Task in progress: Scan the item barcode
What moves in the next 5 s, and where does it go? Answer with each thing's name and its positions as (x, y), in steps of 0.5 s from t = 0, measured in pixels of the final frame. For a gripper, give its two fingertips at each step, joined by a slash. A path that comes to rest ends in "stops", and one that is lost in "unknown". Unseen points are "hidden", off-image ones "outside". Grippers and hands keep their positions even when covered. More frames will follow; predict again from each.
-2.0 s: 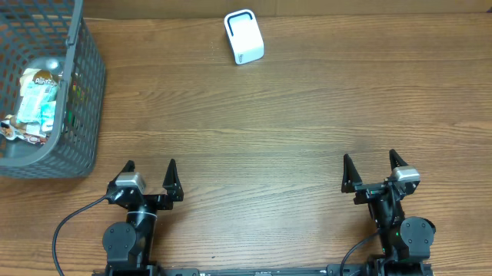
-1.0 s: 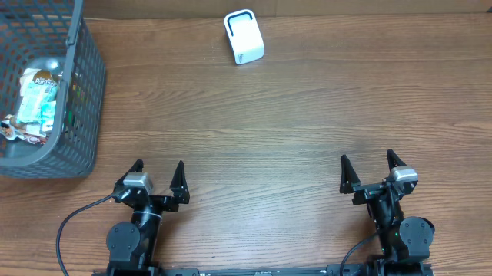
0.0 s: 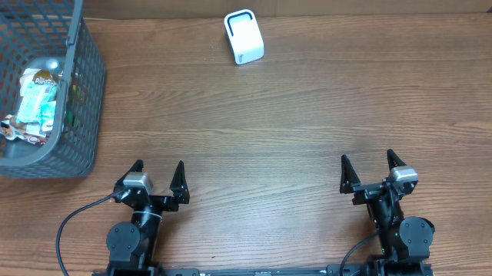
robot's left gripper: (142, 161)/(180, 162) (142, 161)/(180, 162) (142, 161)/(180, 162) (133, 162)/(172, 159) (96, 154)/(143, 148) (50, 135)/(115, 127) (76, 79)/(139, 84) (141, 104)/(185, 108) (166, 102)/(169, 103) (78, 34)/(97, 31) outside/(27, 68)

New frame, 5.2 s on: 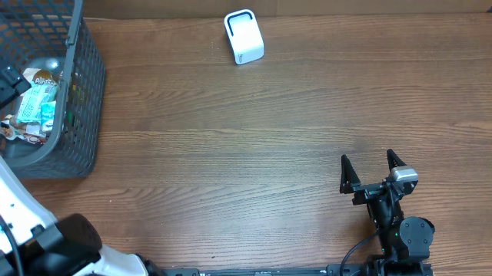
small teal tissue pack: (48, 116) (48, 116) (48, 116) (48, 116) hidden hidden hidden (41, 115) (96, 128) (151, 141) (193, 151)
jar with green lid: (71, 120) (71, 120) hidden hidden hidden hidden hidden hidden hidden hidden (229, 96)
robot's left gripper: outside/(20, 83) (11, 125)/(48, 100) (36, 127)/(69, 106) (44, 125)/(77, 106) (54, 131)/(85, 114) (58, 130)/(81, 117) (58, 129)/(78, 119) (36, 116)/(58, 104) (7, 80)/(32, 64) (103, 40)/(132, 34) (228, 103)/(253, 109)

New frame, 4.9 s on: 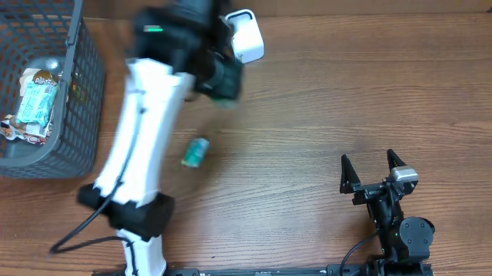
small teal tissue pack: (195, 152) (185, 149) (174, 146) (172, 146) (172, 146) (172, 146) (172, 146) (172, 146) (172, 146) (172, 146) (188, 143)
jar with green lid: (224, 93) (249, 111) (274, 128) (279, 132) stops
robot's left gripper: (212, 87)/(239, 92) (265, 114)/(288, 121) (270, 126)/(292, 126) (265, 129)/(299, 132) (272, 129)/(290, 134) (262, 126)/(297, 134) (254, 92)/(279, 99) (203, 83)/(225, 84) (149, 140)/(169, 137) (151, 151)/(152, 151) (181, 159)/(183, 159)

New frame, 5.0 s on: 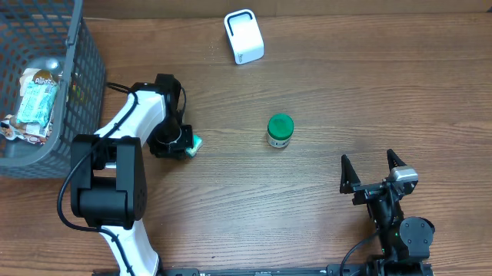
small teal tissue pack: (188, 143) (189, 143) (189, 139) (193, 138) (200, 140) (201, 140) (202, 140) (203, 137) (205, 128) hidden (203, 128)
robot's left gripper: (181, 159)/(183, 159) (180, 150)/(187, 148) (182, 150)/(189, 145) (187, 143)/(188, 143) (183, 143)/(197, 141) (187, 142)/(197, 137) (190, 146)/(197, 142) (195, 140)/(196, 140) (200, 123)/(200, 124) (200, 123)/(200, 123) (199, 129)/(199, 129)

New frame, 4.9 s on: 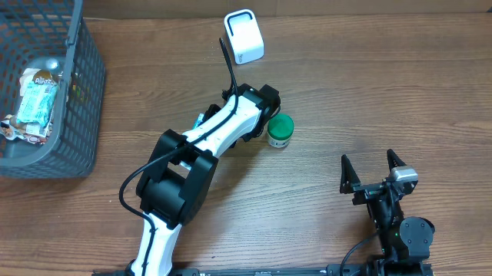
small teal tissue pack: (203, 127) (204, 131) (204, 133) (204, 136) (204, 138) (216, 139) (238, 140) (246, 139) stops
robot's left gripper: (199, 129)/(199, 129) (200, 133)/(200, 133) (197, 134)/(207, 140) (189, 126)/(220, 136) (196, 135)/(221, 140) (209, 142)/(220, 144) (237, 146)/(247, 147) (240, 145)/(257, 146) (237, 124)/(263, 125) (191, 59)/(218, 58) outside

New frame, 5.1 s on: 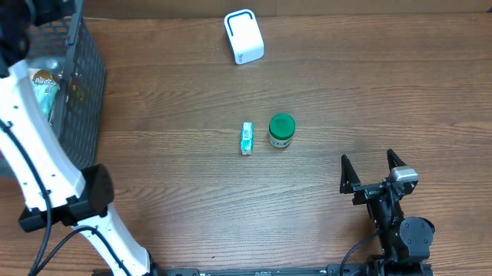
yellow bottle with silver cap: (65, 81) (65, 81) (65, 81) (65, 81) (65, 81) (65, 81) (52, 63) (14, 5) (90, 27) (180, 65) (209, 75)
robot's left gripper: (9, 6)/outside outside/(45, 41) (25, 76)/(63, 64) (44, 81)/(76, 71) (52, 81)/(76, 74) (59, 77)/(72, 73) (43, 60)/(57, 56) outside (102, 17)/(119, 17) (184, 54)/(198, 55) (206, 59)/(219, 59)

